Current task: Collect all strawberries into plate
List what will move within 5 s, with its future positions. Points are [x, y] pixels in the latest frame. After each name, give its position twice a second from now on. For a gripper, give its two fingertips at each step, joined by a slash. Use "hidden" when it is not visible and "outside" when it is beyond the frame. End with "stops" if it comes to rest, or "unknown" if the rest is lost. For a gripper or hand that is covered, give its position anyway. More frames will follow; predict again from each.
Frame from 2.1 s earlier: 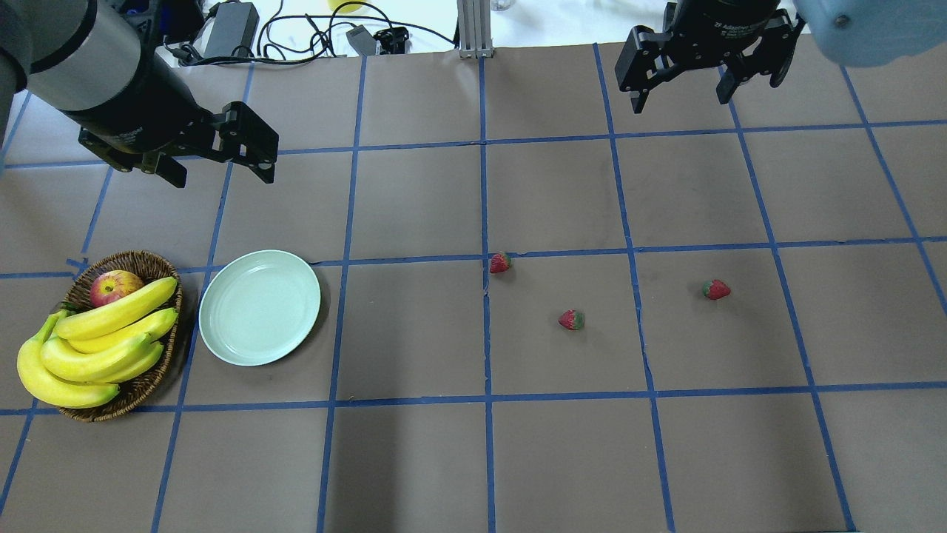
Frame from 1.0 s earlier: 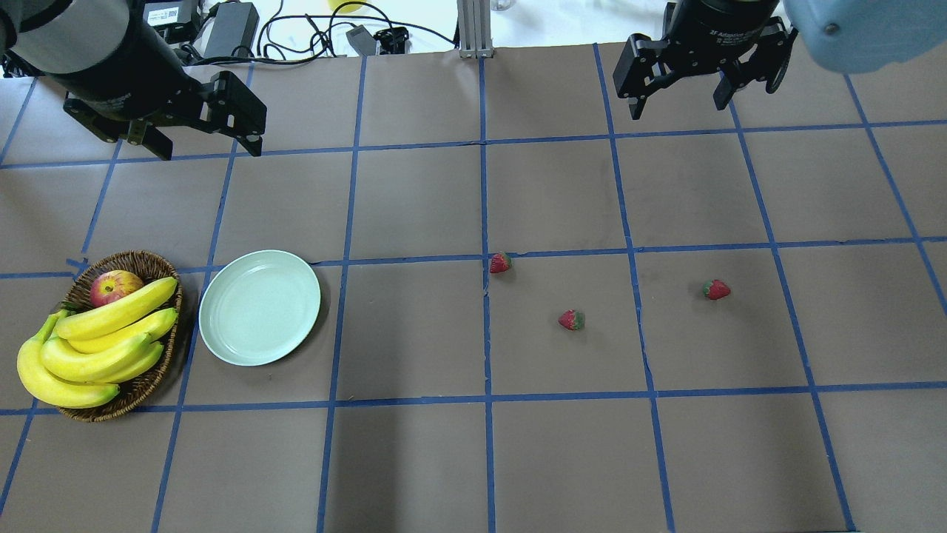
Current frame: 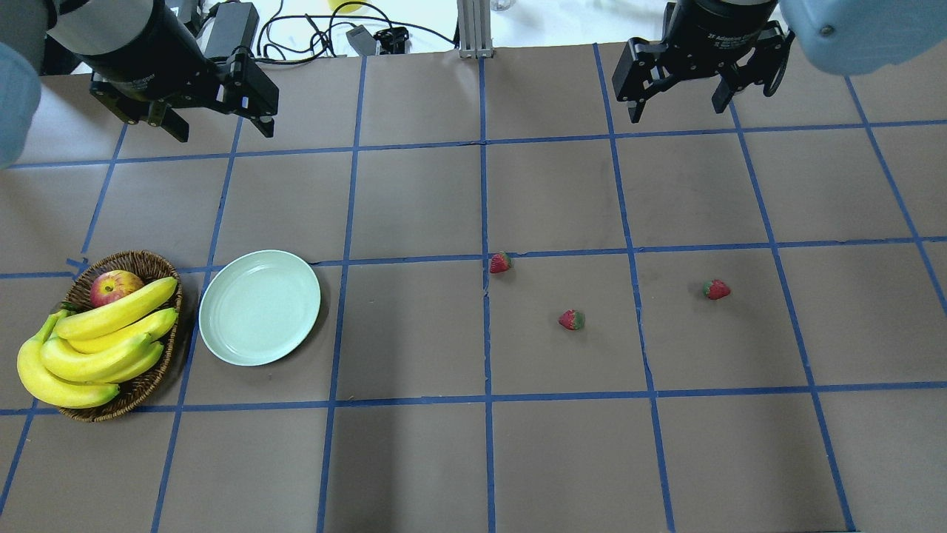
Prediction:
red strawberry: [500, 262] [500, 262] [500, 262] [500, 262] [500, 262] [499, 262] [471, 270] [420, 286] [406, 298] stops
robot's right gripper: [636, 116]/[713, 107] [636, 120]/[714, 112] [559, 165]/[626, 157] [497, 207]/[552, 206] [480, 250]/[529, 253] [487, 263]/[521, 265] [469, 265]/[488, 267] [406, 295]/[426, 298] [397, 295]/[441, 301] [478, 264]/[533, 270] [547, 284]/[602, 287]

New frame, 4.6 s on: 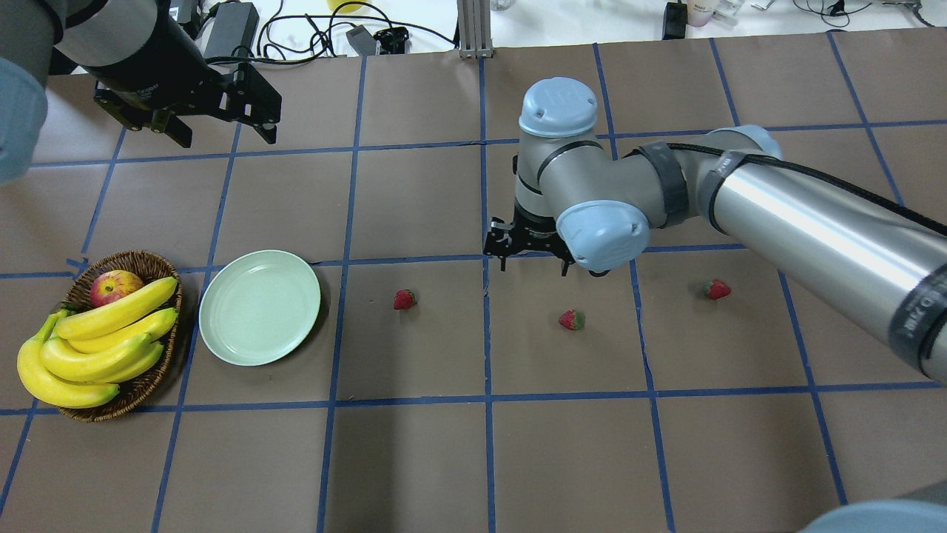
red strawberry: [571, 320] [571, 320] [571, 320] [565, 315] [498, 295] [452, 297] [430, 295] stops
robot's left gripper: [193, 141]/[271, 136] [194, 142]/[271, 137] [193, 140]/[270, 135] [198, 148]/[274, 145] [217, 177]/[288, 172] [229, 185]/[297, 180] [230, 187]/[298, 182] [247, 206]/[312, 201] [312, 245]/[369, 243] [348, 270]/[400, 271] [365, 284]/[415, 288]
robot's right gripper: [501, 265]/[557, 270] [550, 294]/[605, 298] [556, 320]/[598, 323] [558, 320]/[580, 322] [492, 296]/[513, 299] [427, 298]/[447, 301] [418, 291]/[457, 294] [485, 258]/[540, 260] [577, 247]/[632, 246] [659, 260]/[711, 257] [685, 282]/[732, 278]

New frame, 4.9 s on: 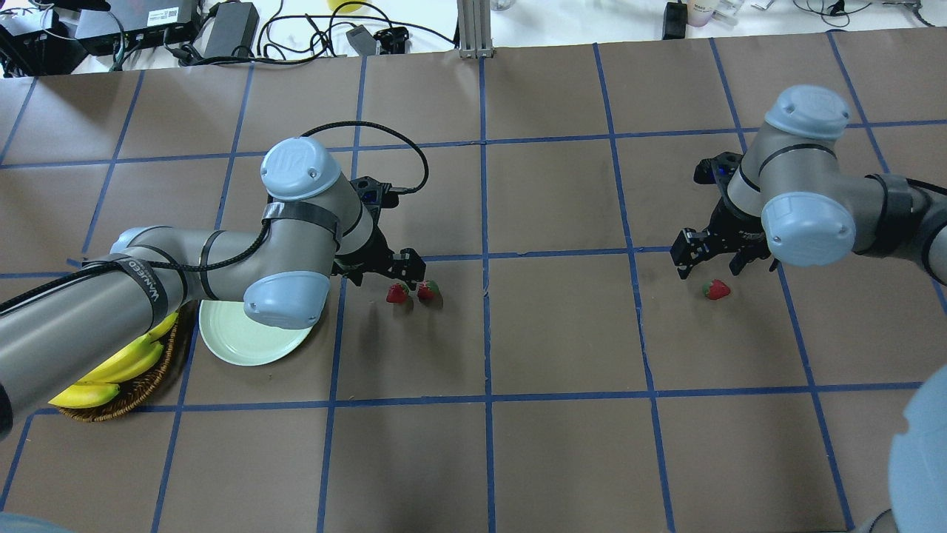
red strawberry: [398, 293] [397, 294] [397, 296] [383, 281] [347, 264] [297, 273] [247, 281] [239, 282] stops
red strawberry: [716, 290] [703, 284] [689, 277] [630, 280] [546, 292] [505, 302] [463, 312] [458, 316] stops
robot's left gripper: [363, 281]/[413, 284] [371, 296]/[420, 298] [388, 302]/[413, 302] [390, 296]/[408, 296] [339, 257]/[358, 256] [262, 264]/[280, 263] [245, 290]/[263, 289] [225, 282]/[269, 281] [256, 260]/[302, 256] [349, 268]/[393, 257] [405, 290]/[444, 276]
robot's right gripper: [684, 273]/[732, 270] [693, 300]/[729, 296] [699, 289]/[719, 287] [624, 280]/[644, 279] [514, 301]/[533, 304] [450, 311]/[469, 314] [440, 310]/[469, 314] [438, 289]/[491, 294] [501, 231]/[560, 230] [584, 173]/[654, 173] [611, 132]/[693, 130]

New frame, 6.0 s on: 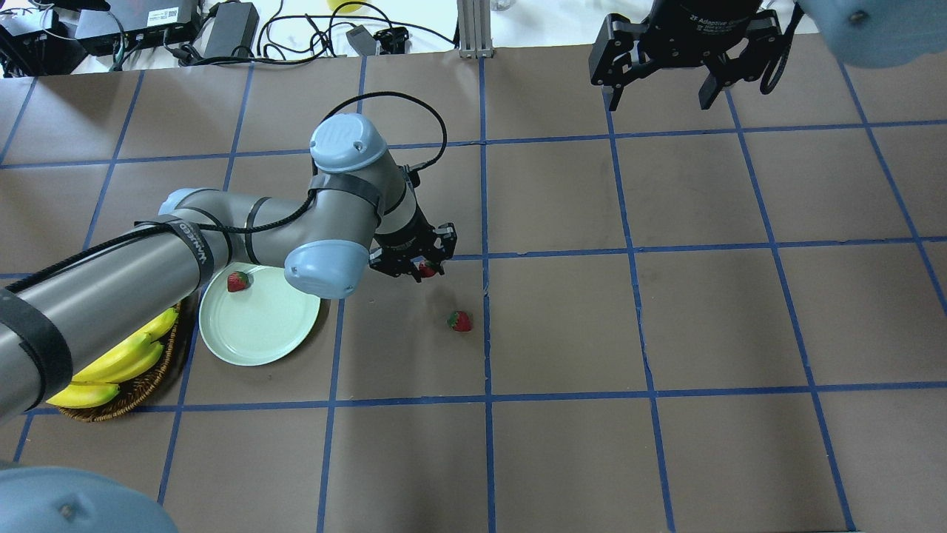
red strawberry: [426, 268] [339, 238] [265, 276] [240, 309] [237, 315] stops
red strawberry: [460, 321] [460, 321] [460, 321] [460, 321] [460, 321] [460, 321] [460, 321] [460, 321] [456, 316] [395, 281] [304, 270]
robot's left gripper: [421, 279]/[440, 272] [335, 237]/[355, 232] [255, 293]/[274, 291] [234, 314]/[255, 313] [259, 291]/[298, 290] [381, 286]/[420, 274] [443, 314]/[480, 299] [443, 332]/[476, 319] [450, 329]/[468, 321] [392, 287]/[411, 282] [287, 261]/[307, 261]

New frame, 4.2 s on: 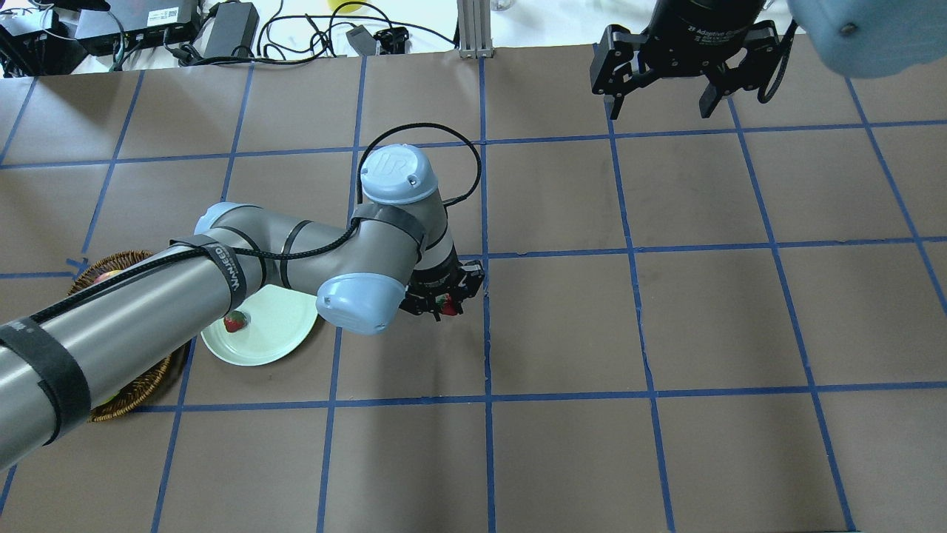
red strawberry: [448, 305] [361, 265] [267, 277] hidden hidden hidden [287, 272] stops
robot's left gripper: [439, 315]/[457, 308] [354, 271]/[373, 268] [253, 274]/[273, 275] [234, 305]/[253, 306] [249, 297]/[268, 296] [237, 285]/[275, 284] [217, 229]/[263, 230] [207, 177]/[268, 186] [190, 124]/[265, 134] [196, 134]/[272, 146] [197, 141]/[276, 147]

